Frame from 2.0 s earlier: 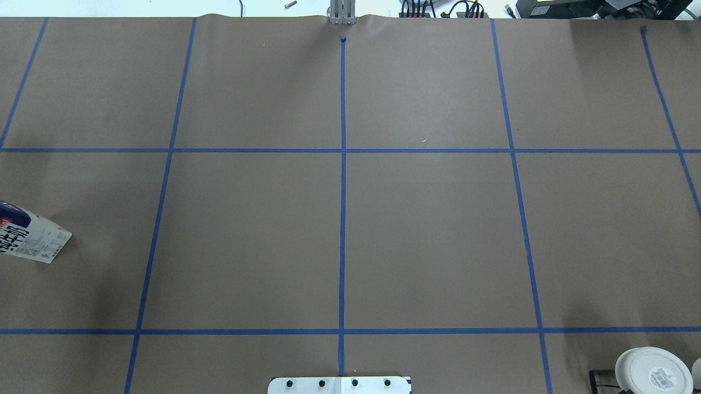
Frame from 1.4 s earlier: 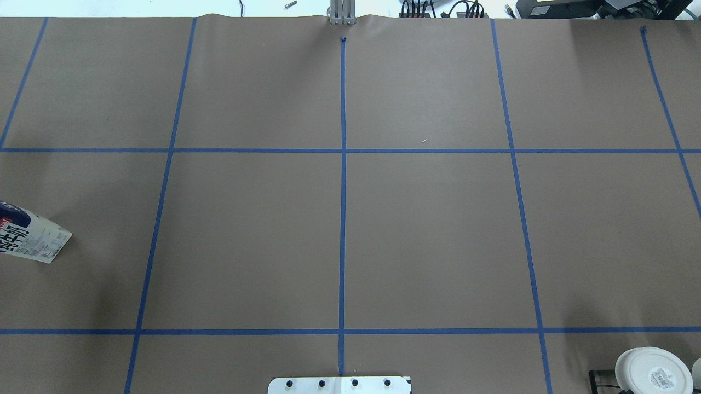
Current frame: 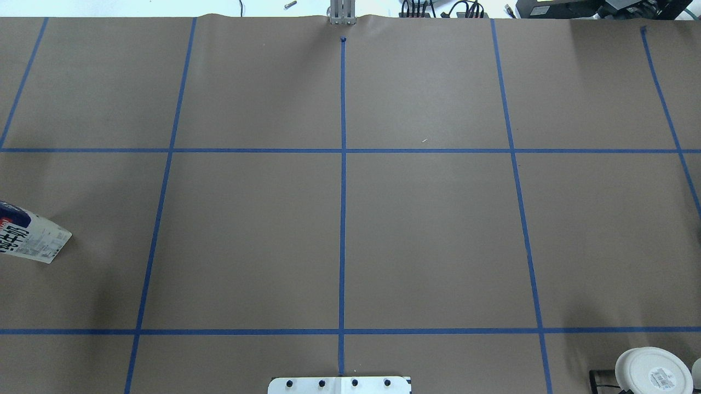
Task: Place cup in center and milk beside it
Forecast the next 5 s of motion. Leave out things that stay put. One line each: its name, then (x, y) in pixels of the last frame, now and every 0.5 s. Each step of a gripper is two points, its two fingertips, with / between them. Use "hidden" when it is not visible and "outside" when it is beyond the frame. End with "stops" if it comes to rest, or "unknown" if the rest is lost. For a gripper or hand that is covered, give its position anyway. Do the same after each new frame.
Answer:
white mug: hidden (686, 160) (592, 149) (490, 137) (403, 129) (383, 142) (363, 155) stops
robot's right gripper: outside outside (610, 93)/(611, 93) (474, 106)/(475, 106) (408, 125)/(409, 125) (392, 136)/(394, 136) (383, 145)/(384, 145) (377, 142)/(380, 142) (354, 127)/(391, 125) (405, 111)/(446, 113) (489, 99)/(528, 103)

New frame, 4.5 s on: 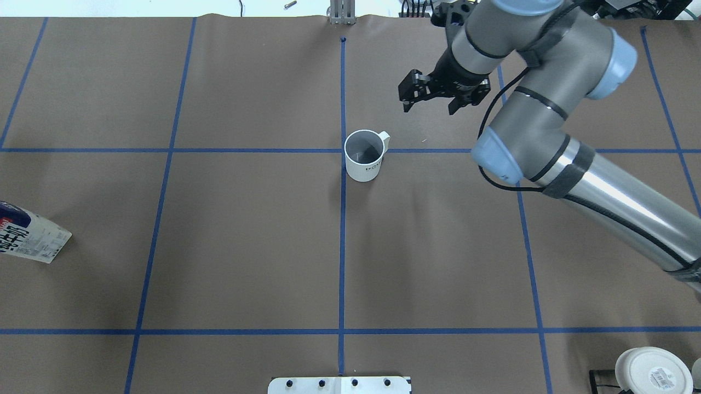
blue and white milk carton: (24, 231) (24, 231) (24, 231) (24, 231) (24, 231) (24, 231) (24, 231) (27, 227) (48, 208) (134, 147) (226, 123)
robot's left gripper: outside outside outside outside outside outside outside outside outside/(19, 195) (96, 113)/(121, 114) (220, 100)/(244, 98)
robot's right gripper: (405, 111)/(446, 113) (489, 99)/(528, 103) (531, 109)/(570, 110) (536, 112)/(575, 113) (535, 114)/(574, 114) (534, 115)/(573, 116) (534, 116)/(573, 117) (533, 116)/(573, 117) (534, 116)/(573, 117) (539, 119)/(579, 120) (553, 121)/(593, 123)

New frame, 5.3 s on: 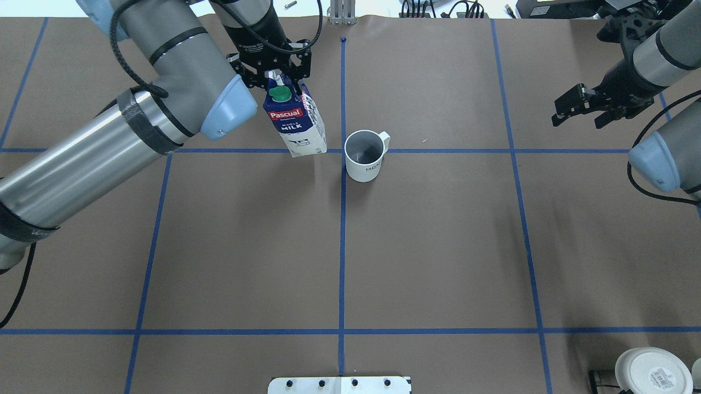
blue and white milk carton: (295, 116) (316, 130) (323, 136) stops
robot's left gripper: (275, 99)/(299, 95) (304, 118)/(327, 115) (306, 125)/(330, 122) (298, 127)/(344, 122) (234, 108)/(283, 104) (60, 130)/(113, 129) outside outside outside outside outside
robot's right gripper: (555, 123)/(596, 125) (558, 125)/(598, 127) (557, 126)/(597, 128) (556, 125)/(596, 127) (560, 120)/(599, 122) (600, 111)/(640, 115) (654, 99)/(695, 103) outside outside outside outside

